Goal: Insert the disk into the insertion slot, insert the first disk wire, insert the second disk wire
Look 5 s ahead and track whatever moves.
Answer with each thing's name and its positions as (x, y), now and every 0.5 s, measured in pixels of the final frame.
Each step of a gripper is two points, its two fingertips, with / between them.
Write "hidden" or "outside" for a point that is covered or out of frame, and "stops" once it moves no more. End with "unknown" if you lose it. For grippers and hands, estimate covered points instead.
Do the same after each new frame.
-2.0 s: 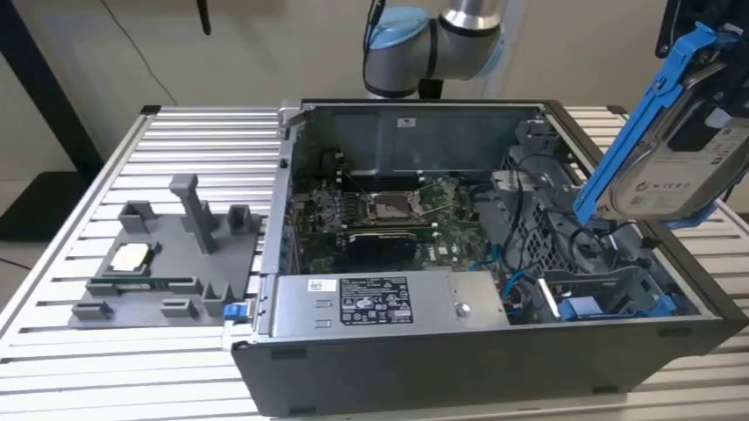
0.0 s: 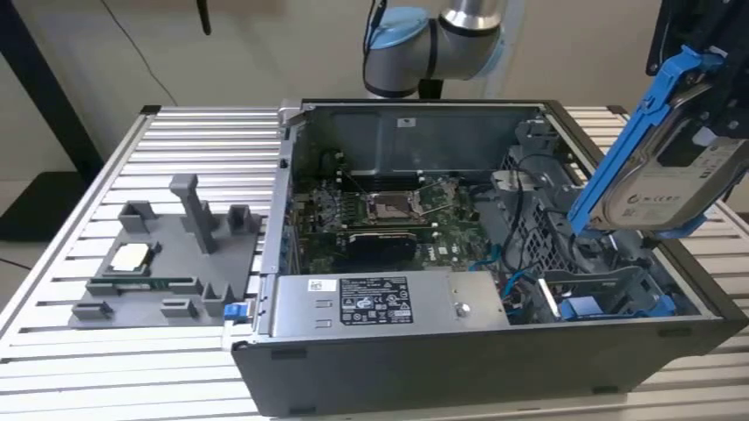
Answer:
hard disk in blue caddy: (682, 152) (681, 155) (679, 157) (677, 160) (674, 165) (671, 170) (668, 174) (665, 181) (662, 187) (658, 193) (657, 195)
gripper: (652, 144)/(671, 162) (651, 145)/(670, 162) (650, 146)/(669, 164) (648, 150)/(666, 168) (644, 156)/(662, 174) (642, 160)/(659, 178) (639, 165)/(657, 183) (638, 173)/(655, 192) (635, 181)/(651, 200) stops

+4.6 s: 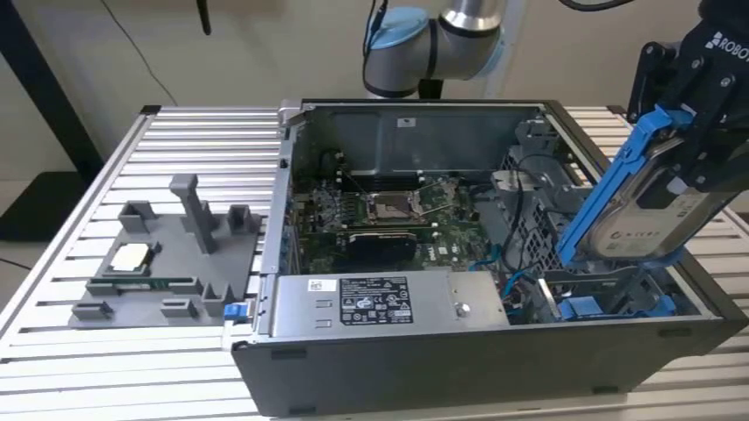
hard disk in blue caddy: (658, 194) (656, 195) (655, 197) (653, 200) (652, 201) (652, 201) (650, 203) (649, 205) (648, 206) stops
gripper: (633, 185)/(650, 204) (632, 185)/(649, 204) (630, 188)/(647, 207) (628, 191)/(645, 210) (628, 192)/(644, 211) (627, 193)/(643, 212) (626, 194)/(642, 213) (625, 196)/(641, 215) stops

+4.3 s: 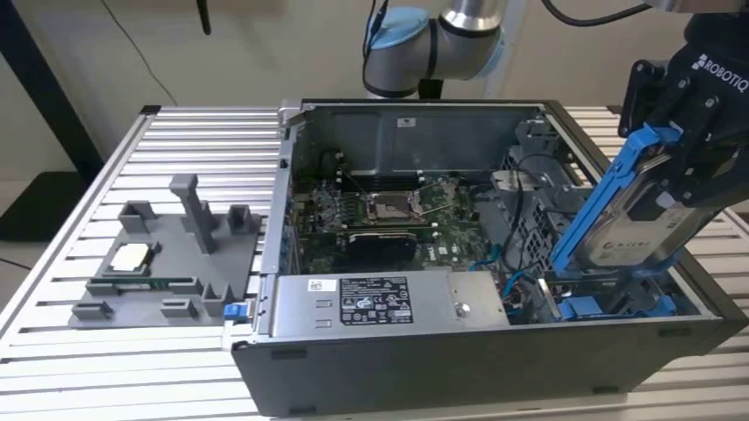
hard disk in blue caddy: (648, 206) (646, 209) (643, 214) (640, 221) (640, 222) (640, 223) (639, 225) (638, 227) (637, 230) (635, 234) (632, 240)
gripper: (624, 197)/(640, 216) (622, 199)/(638, 218) (621, 205)/(637, 225) (618, 211)/(633, 230) (618, 213)/(633, 232) (618, 213)/(633, 232) (617, 214)/(632, 233) (616, 217)/(631, 236) (619, 219)/(634, 238) (616, 223)/(631, 242) (612, 229)/(626, 248)

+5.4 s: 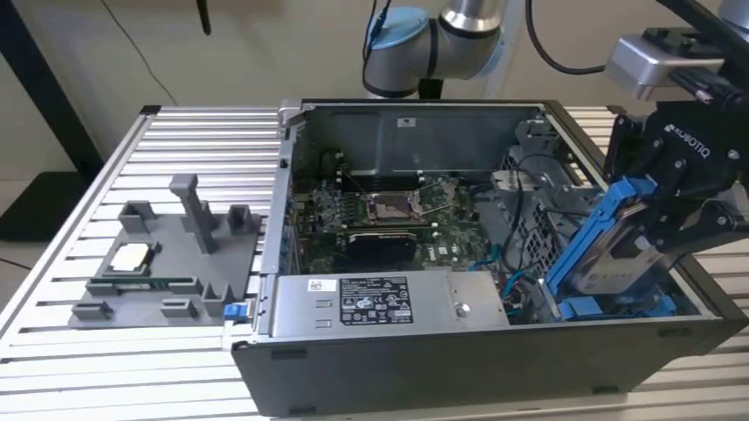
hard disk in blue caddy: (628, 246) (624, 251) (620, 260) (617, 265) (617, 267) (614, 265) (609, 269) (595, 294) (588, 307) stops
gripper: (608, 235)/(622, 254) (604, 241)/(617, 260) (601, 245)/(615, 264) (598, 238)/(619, 269) (597, 237)/(619, 270) (591, 233)/(611, 267) (591, 237)/(602, 258) (592, 235)/(603, 256) (590, 231)/(605, 258) (592, 224)/(606, 251) (593, 216)/(607, 243)

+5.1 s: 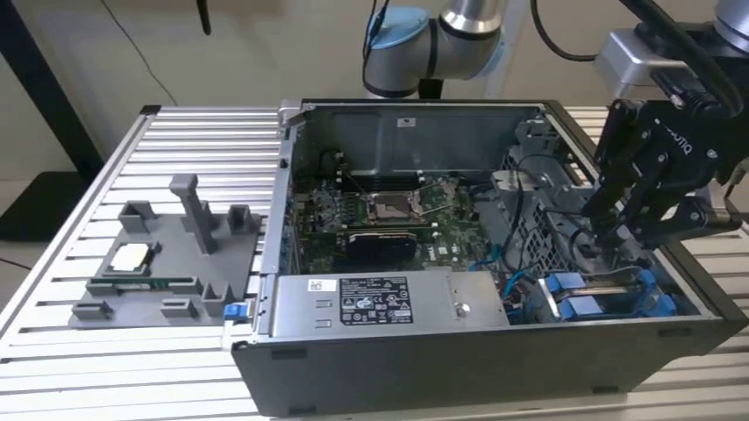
gripper: (593, 214)/(606, 241) (599, 206)/(612, 234) (604, 204)/(618, 231) (597, 205)/(610, 232) (596, 210)/(606, 232) (599, 217)/(603, 226) (600, 219)/(604, 227) (600, 219)/(606, 231) (601, 220)/(608, 235) (602, 222)/(610, 238) (605, 228)/(609, 236)

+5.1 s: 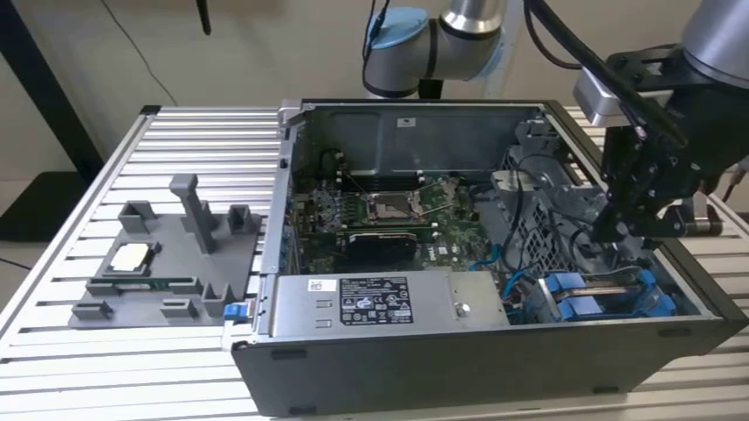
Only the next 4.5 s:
gripper: (606, 228)/(609, 236) (607, 230)/(611, 238) (615, 233)/(619, 240) (621, 235)/(626, 242) (621, 238)/(625, 246) (618, 243)/(622, 251) (620, 246)/(625, 253) (623, 250)/(628, 258) (625, 254)/(629, 261) (624, 257)/(629, 264)

